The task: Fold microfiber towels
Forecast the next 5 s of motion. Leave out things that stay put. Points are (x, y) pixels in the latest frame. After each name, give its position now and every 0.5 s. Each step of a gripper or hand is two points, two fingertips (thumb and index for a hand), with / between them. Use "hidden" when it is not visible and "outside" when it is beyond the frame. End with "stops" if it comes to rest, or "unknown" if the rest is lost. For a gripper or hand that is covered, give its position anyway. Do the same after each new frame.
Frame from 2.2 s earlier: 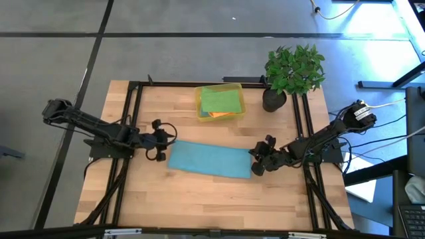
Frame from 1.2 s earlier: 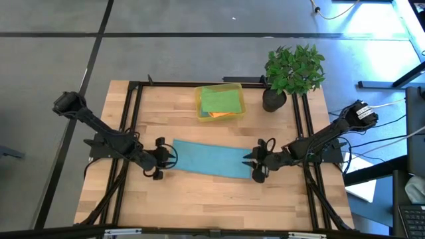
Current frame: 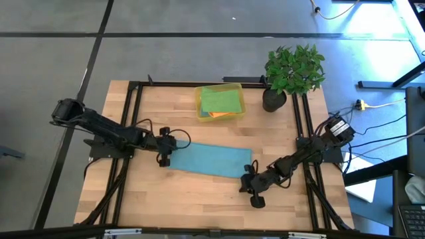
blue microfiber towel: (209, 159) (209, 164) (208, 163) (209, 159) (209, 159) (209, 159) (207, 157) (207, 157) (208, 161) (210, 165) (212, 168)
robot's left gripper: (178, 149)/(178, 149) (175, 165)/(175, 165) (174, 176)/(174, 176) (180, 165)/(180, 165) (171, 159)/(171, 159) (173, 169)/(173, 169) (169, 160)/(169, 160) (172, 160)/(172, 160) (173, 170)/(173, 170) (183, 190)/(183, 190) (193, 200)/(193, 200)
robot's right gripper: (241, 191)/(241, 191) (243, 181)/(243, 181) (246, 166)/(246, 165) (250, 149)/(250, 149) (250, 150)/(250, 149) (249, 147)/(249, 146) (249, 142)/(249, 142) (243, 157)/(243, 157) (244, 146)/(244, 146) (246, 140)/(246, 140) (232, 177)/(232, 175)

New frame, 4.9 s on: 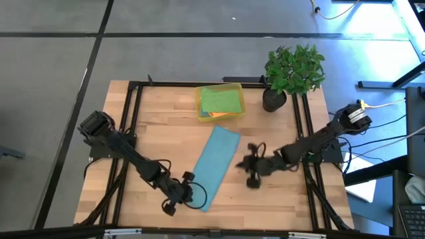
blue microfiber towel: (212, 168) (212, 168) (212, 168) (212, 166) (212, 164) (212, 162) (214, 160) (216, 158) stops
robot's left gripper: (192, 201)/(192, 201) (193, 195)/(193, 195) (192, 190)/(192, 190) (193, 191)/(193, 191) (193, 191)/(193, 191) (193, 191)/(192, 194) (196, 186)/(193, 194) (195, 187)/(192, 196) (193, 190)/(191, 198) (194, 186)/(193, 192) (196, 186)/(195, 187)
robot's right gripper: (237, 165)/(237, 164) (219, 204)/(216, 195) (213, 210)/(209, 202) (209, 210)/(205, 202) (209, 207)/(208, 206) (209, 201)/(209, 201) (214, 186)/(214, 186) (213, 182)/(213, 182) (213, 181)/(213, 181) (214, 182)/(214, 182) (215, 188)/(215, 181)

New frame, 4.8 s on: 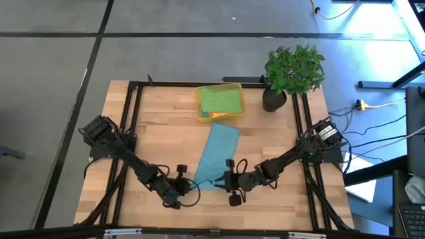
blue microfiber towel: (216, 157) (218, 157) (218, 157) (217, 164) (214, 172) (214, 167) (214, 162) (212, 157) (212, 152) stops
robot's left gripper: (194, 187)/(194, 188) (198, 187)/(198, 187) (198, 188)/(198, 188) (198, 193)/(198, 193) (202, 203)/(202, 203) (206, 177)/(206, 177) (204, 158)/(204, 158) (202, 149)/(202, 149) (202, 141)/(203, 144) (201, 136)/(202, 140) (200, 158)/(200, 163)
robot's right gripper: (215, 186)/(214, 182) (216, 189)/(216, 178) (215, 184)/(215, 177) (218, 195)/(218, 195) (227, 204)/(227, 204) (225, 173)/(225, 173) (227, 153)/(227, 153) (224, 146)/(224, 146) (225, 141)/(226, 140) (225, 138)/(226, 136) (221, 154)/(224, 143)

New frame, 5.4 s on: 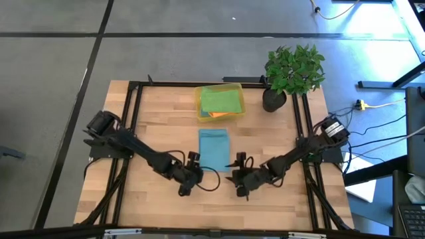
blue microfiber towel: (214, 150) (214, 150) (214, 150) (214, 150) (214, 150) (214, 150) (214, 152) (214, 166) (213, 171) (210, 176) (207, 179)
robot's left gripper: (203, 171)/(201, 177) (204, 162)/(202, 171) (202, 164)/(200, 173) (203, 162)/(201, 171) (202, 162)/(200, 169) (202, 164)/(201, 169) (201, 166)/(201, 166) (199, 184)/(199, 184) (200, 183)/(200, 183) (194, 198)/(194, 198) (196, 179)/(196, 179)
robot's right gripper: (226, 178)/(226, 167) (229, 174)/(229, 165) (229, 173)/(229, 164) (228, 173)/(228, 163) (228, 173)/(227, 164) (227, 172)/(227, 165) (227, 171)/(227, 170) (228, 188)/(228, 188) (224, 188)/(224, 188) (228, 197)/(228, 197) (223, 176)/(223, 176)

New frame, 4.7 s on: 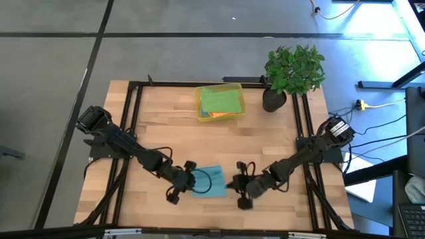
blue microfiber towel: (208, 181) (207, 177) (205, 185) (206, 179) (208, 167) (209, 157) stops
robot's left gripper: (194, 192)/(194, 192) (196, 181)/(196, 181) (189, 202)/(189, 202) (192, 179)/(192, 180) (198, 164)/(198, 164) (196, 153)/(196, 154) (197, 142)/(197, 147) (200, 168)/(199, 174) (205, 162)/(203, 172) (204, 157)/(203, 166) (204, 157)/(203, 162)
robot's right gripper: (226, 189)/(226, 189) (224, 177)/(224, 177) (219, 198)/(219, 197) (220, 178)/(220, 178) (224, 163)/(224, 163) (225, 152)/(226, 150) (223, 149)/(225, 145) (222, 151)/(224, 146) (222, 152)/(225, 147) (222, 155)/(224, 150) (222, 178)/(221, 170)

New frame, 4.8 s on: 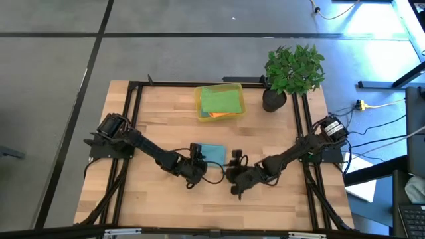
blue microfiber towel: (210, 155) (210, 155) (211, 154) (211, 152) (215, 136) (221, 101) (223, 82) (222, 83) (221, 79) (220, 80) (221, 88)
hand on the left: outside outside outside outside outside outside (181, 237)/(182, 231) (183, 236)/(186, 225) (182, 235)/(185, 222) (181, 235)/(184, 224) outside
robot's left gripper: (204, 156)/(203, 162) (204, 157)/(204, 162) (205, 157)/(204, 162) (204, 158)/(204, 161) (208, 142)/(208, 143) (213, 99)/(213, 99) (216, 81)/(216, 81) (216, 81)/(216, 81) (215, 78)/(215, 78) (214, 80)/(214, 80) (215, 94)/(215, 94)
robot's right gripper: (222, 170)/(222, 164) (221, 173)/(220, 161) (221, 162)/(220, 153) (221, 159)/(221, 158) (223, 144)/(223, 143) (231, 101)/(231, 101) (236, 80)/(236, 79) (235, 78)/(235, 78) (234, 74)/(234, 73) (232, 78)/(232, 77) (231, 89)/(231, 88)

